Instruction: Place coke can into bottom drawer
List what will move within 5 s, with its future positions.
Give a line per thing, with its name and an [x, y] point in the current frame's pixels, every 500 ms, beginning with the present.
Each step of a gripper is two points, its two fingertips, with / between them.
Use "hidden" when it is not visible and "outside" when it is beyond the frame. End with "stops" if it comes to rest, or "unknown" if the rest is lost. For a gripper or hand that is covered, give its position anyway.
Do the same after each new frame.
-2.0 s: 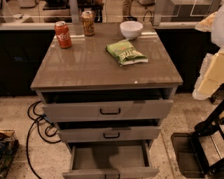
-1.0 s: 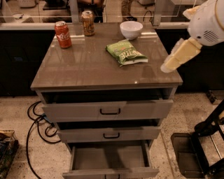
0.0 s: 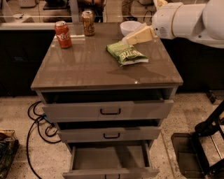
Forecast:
robot gripper: [124, 41]/[155, 0] [117, 38]/[149, 0] [111, 35]/[143, 0] [93, 37]/[125, 8] [74, 39]/[105, 16] [62, 41]/[91, 22] [62, 41]/[89, 23] [60, 41]/[87, 23] [53, 42]/[79, 23] [50, 39]/[72, 23] [51, 35]/[63, 25]

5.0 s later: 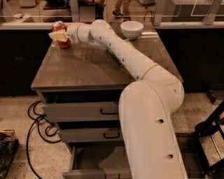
red coke can: [62, 35] [60, 35] [58, 36] [58, 36] [59, 35] [62, 43] [69, 52] [75, 68] [82, 84] [83, 96] [85, 116]
robot gripper: [51, 35]/[63, 25] [52, 34]/[61, 25] [51, 34]/[59, 26] [51, 34]/[59, 26] [53, 34]/[61, 24] [55, 43]/[65, 30] [61, 53]/[72, 40] [68, 70]/[79, 55] [74, 86]/[85, 70] [76, 100]/[87, 83] [80, 121]/[88, 103]

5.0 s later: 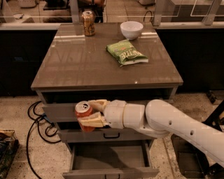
red coke can: [85, 116] [89, 126] [92, 135] [91, 137] [92, 140] [98, 148] [103, 153] [103, 153] [103, 153] [102, 152] [101, 152]
robot gripper: [80, 121]/[88, 103] [84, 130]/[91, 112] [88, 140]/[94, 122] [87, 141]/[93, 124] [90, 144]/[96, 129] [95, 152]/[101, 137] [100, 157]/[106, 142] [101, 157]/[106, 143] [100, 157]/[106, 143] [99, 156]/[105, 143] [99, 156]/[104, 143]

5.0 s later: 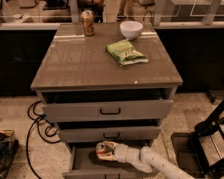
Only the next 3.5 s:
robot gripper: [99, 156]/[104, 143] [100, 155]/[105, 143] [100, 154]/[105, 143] [100, 154]/[105, 144] [102, 158]/[106, 147] stops

